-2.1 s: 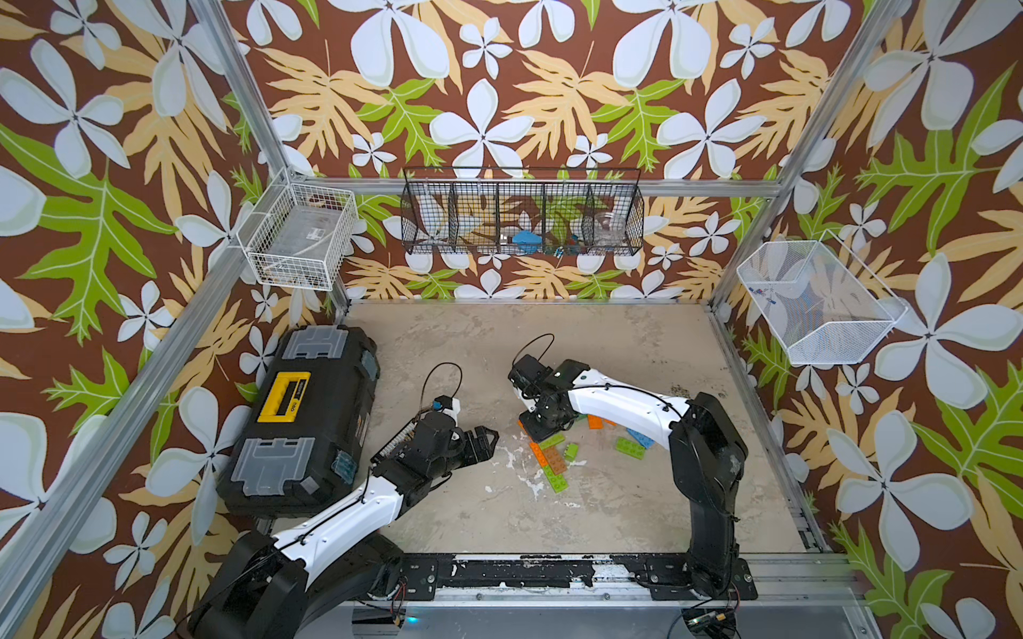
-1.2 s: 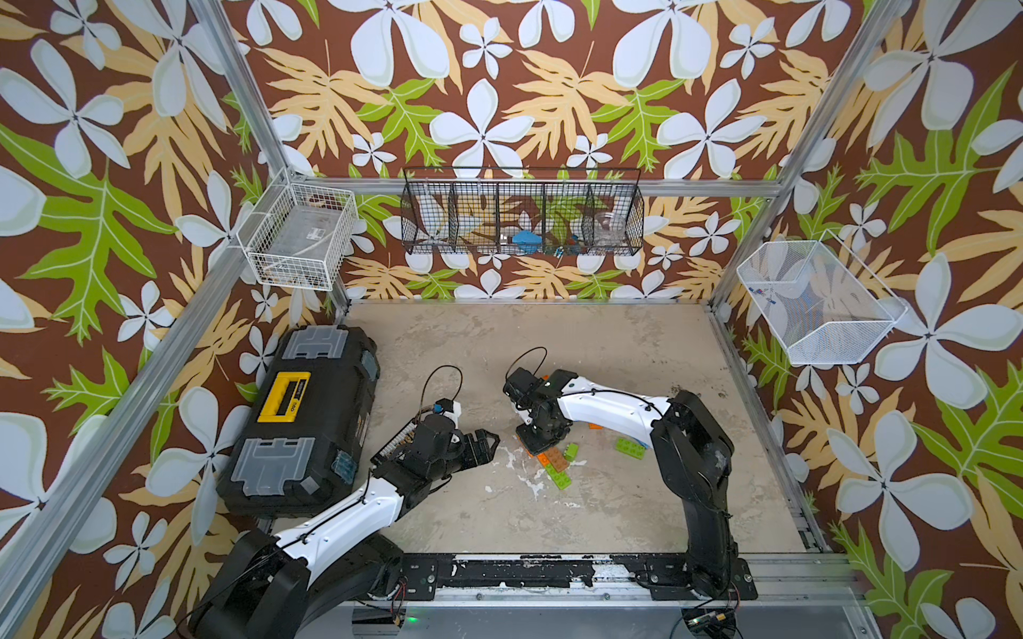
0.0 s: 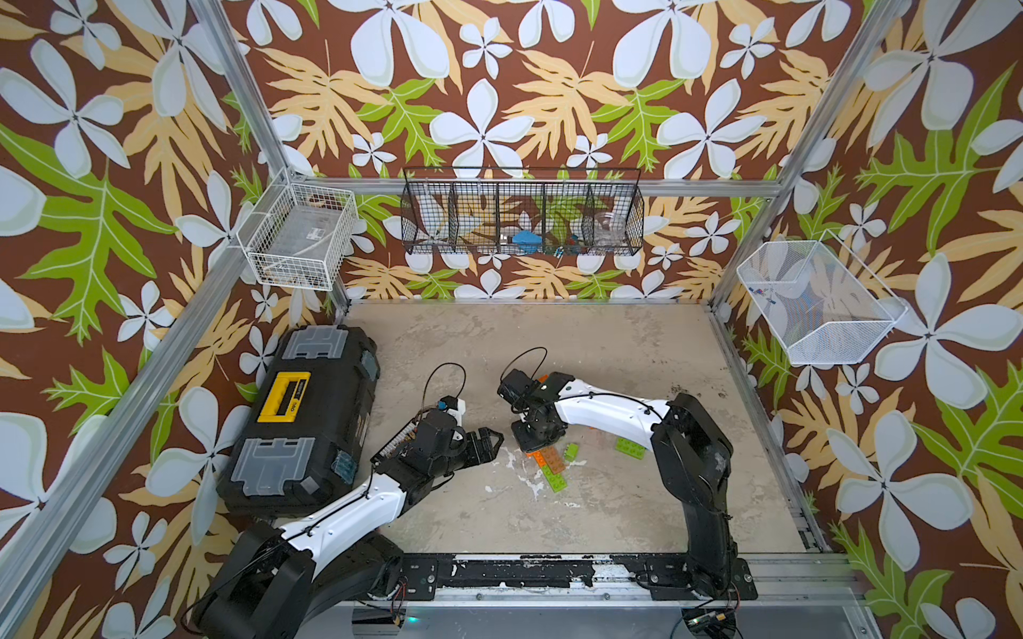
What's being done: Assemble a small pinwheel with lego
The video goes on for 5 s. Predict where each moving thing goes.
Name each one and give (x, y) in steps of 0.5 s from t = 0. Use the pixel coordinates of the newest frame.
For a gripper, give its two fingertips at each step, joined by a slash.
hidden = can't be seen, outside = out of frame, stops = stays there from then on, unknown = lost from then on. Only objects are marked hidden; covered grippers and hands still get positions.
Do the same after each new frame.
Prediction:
robot's left gripper: (475, 445)/(502, 438) (476, 437)/(505, 430) (512, 427)/(545, 430) (525, 422)/(558, 426) (535, 425)/(568, 432) (535, 428)/(568, 435) (534, 430)/(567, 437) stops
robot's right gripper: (529, 446)/(536, 443) (533, 436)/(542, 433) (593, 419)/(604, 419) (622, 406)/(631, 407) (632, 423)/(638, 426) (627, 426)/(633, 429) (627, 425)/(634, 429) (629, 428)/(635, 431) (630, 432)/(633, 433) (624, 431)/(628, 431) (621, 427)/(625, 427)

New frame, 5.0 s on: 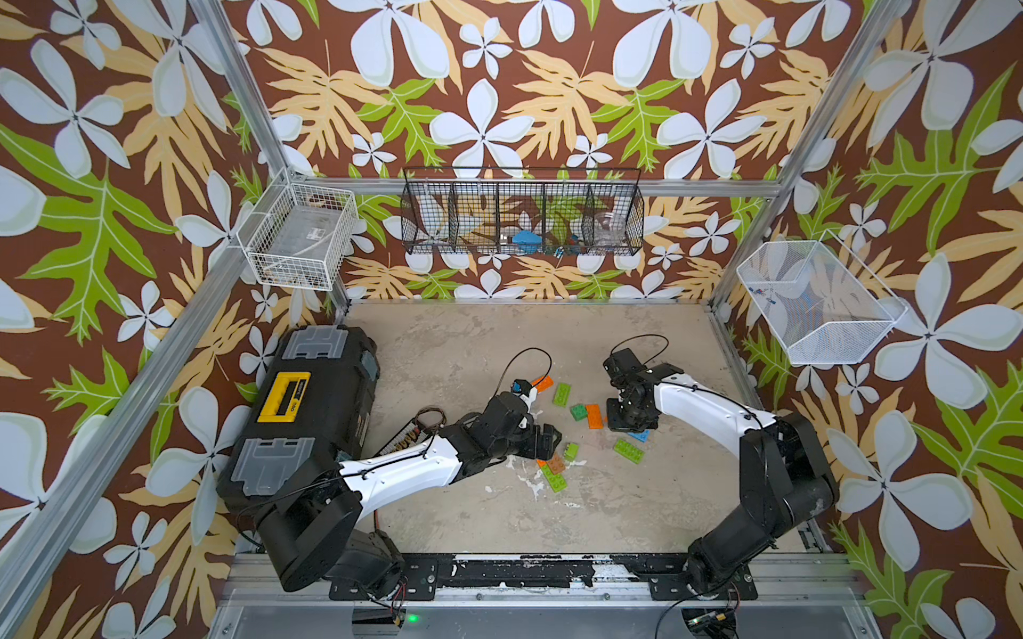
blue lego brick: (636, 433) hidden hidden (513, 502) (515, 498) (516, 498) (521, 489) (530, 472) stops
robot's left gripper: (527, 431)/(560, 437) (496, 426)/(528, 423) (441, 418)/(468, 402) (442, 424)/(469, 408) (459, 454)/(488, 441) (459, 451)/(488, 439) (459, 450)/(487, 438) (467, 459)/(496, 449) stops
robot's right gripper: (621, 427)/(625, 427) (594, 432)/(598, 431) (515, 498)/(518, 494) (514, 499)/(523, 489) (524, 497)/(532, 491) (526, 494)/(531, 489) (528, 491)/(531, 489) (541, 464)/(543, 463) stops

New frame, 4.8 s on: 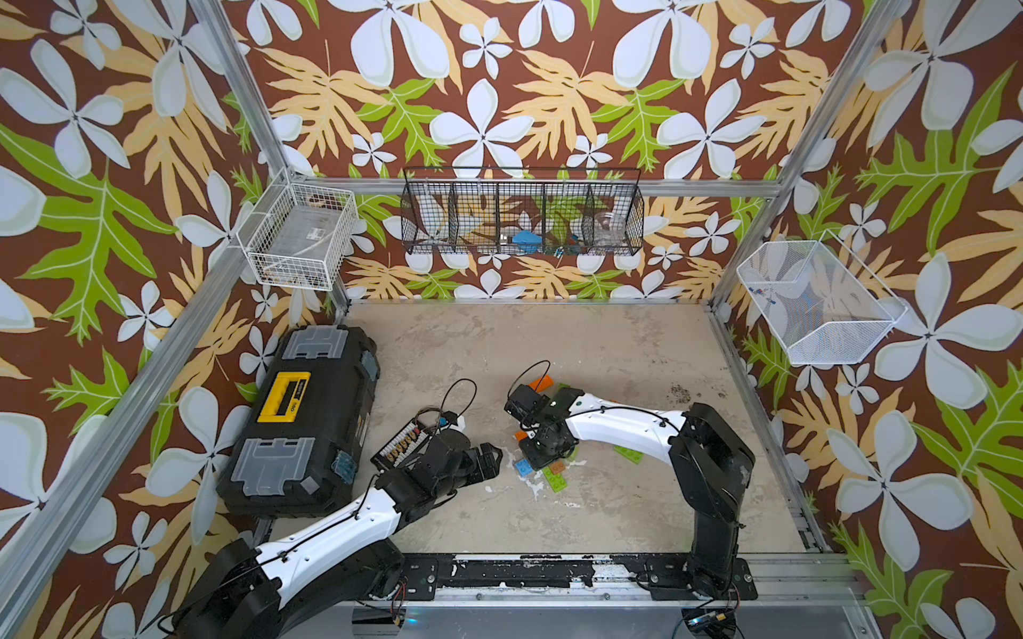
robot's left gripper: (471, 463)/(501, 454) (471, 463)/(502, 454) (471, 462)/(502, 453) (472, 461)/(502, 453) (509, 455)/(542, 457) (517, 443)/(549, 444) (520, 437)/(552, 438) (519, 439)/(550, 439) (487, 431)/(517, 425) (468, 443)/(493, 431) (470, 443)/(494, 432)
robot's right gripper: (539, 460)/(541, 458) (539, 460)/(541, 458) (538, 460)/(542, 458) (536, 455)/(541, 452) (581, 434)/(590, 432) (574, 405)/(586, 403) (570, 408)/(583, 405) (572, 413)/(583, 410) (558, 416)/(569, 412) (532, 444)/(543, 439) (531, 450)/(542, 444)

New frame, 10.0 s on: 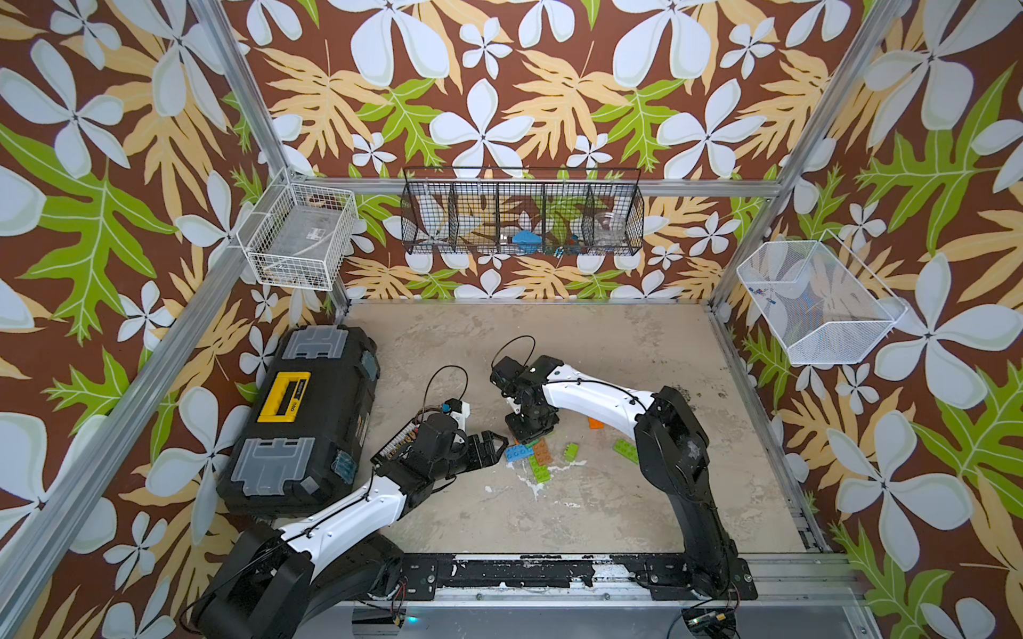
blue lego brick: (518, 452) (518, 452) (518, 452) (518, 452) (518, 452) (518, 452) (515, 454) (515, 454) (514, 448) (511, 436) (504, 419)
orange lego brick: hidden (518, 431) (518, 431) (518, 431) (518, 431) hidden (515, 433) (515, 433) (513, 428) (510, 417) (504, 399)
brown lego brick: (540, 452) (540, 452) (540, 452) (540, 452) (540, 452) (540, 452) (539, 454) (538, 454) (536, 448) (532, 437) (525, 420)
long lime lego piece: (539, 470) (539, 470) (539, 470) (539, 470) (539, 470) (539, 470) (535, 471) (535, 471) (534, 466) (530, 454) (522, 436)
robot's right gripper: (523, 442)/(533, 436) (530, 435)/(541, 431) (525, 436)/(536, 433) (521, 438)/(533, 435) (522, 441)/(533, 438) (523, 444)/(534, 441) (520, 442)/(532, 438) (516, 440)/(533, 435) (519, 442)/(531, 439) (515, 436)/(526, 433) (510, 405)/(520, 404)

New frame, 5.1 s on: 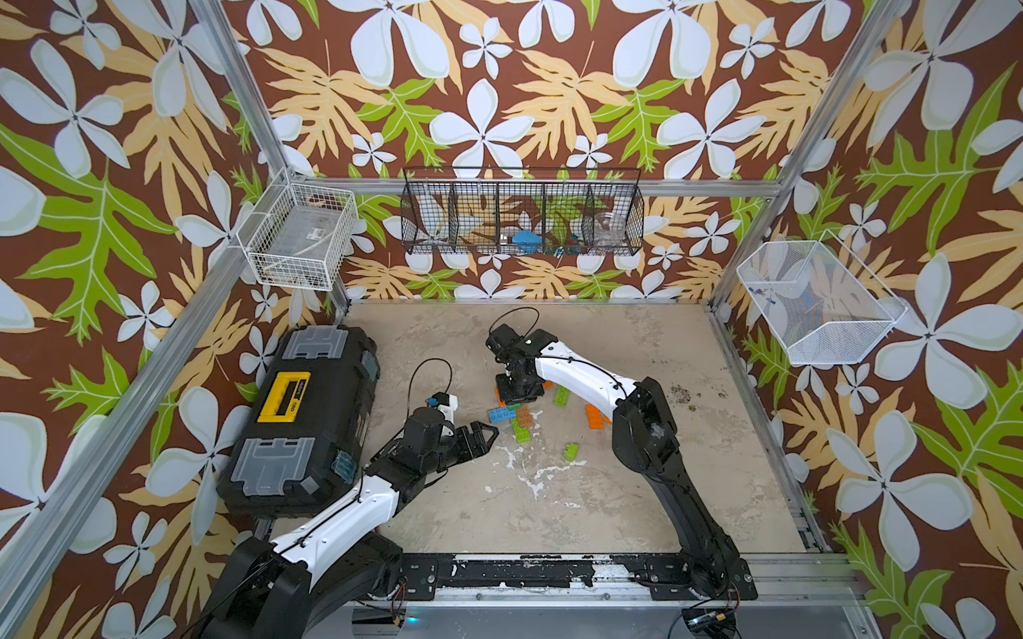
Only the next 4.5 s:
orange lego brick: (595, 417) (595, 417) (595, 417) (595, 417) (595, 417) (595, 417) (592, 425) (579, 450) hidden (540, 479)
robot's left gripper: (473, 441)/(497, 431) (470, 440)/(495, 429) (498, 432)/(527, 431) (538, 433)/(567, 438) (566, 414)/(594, 418) (578, 408)/(603, 413) (588, 413)/(603, 416) (580, 441)/(592, 445) (535, 464)/(548, 467) (520, 471)/(533, 472)
robot's right gripper: (508, 403)/(518, 401) (502, 389)/(519, 387) (568, 395)/(584, 395) (611, 410)/(626, 411) (618, 400)/(632, 403) (639, 394)/(653, 398) stops

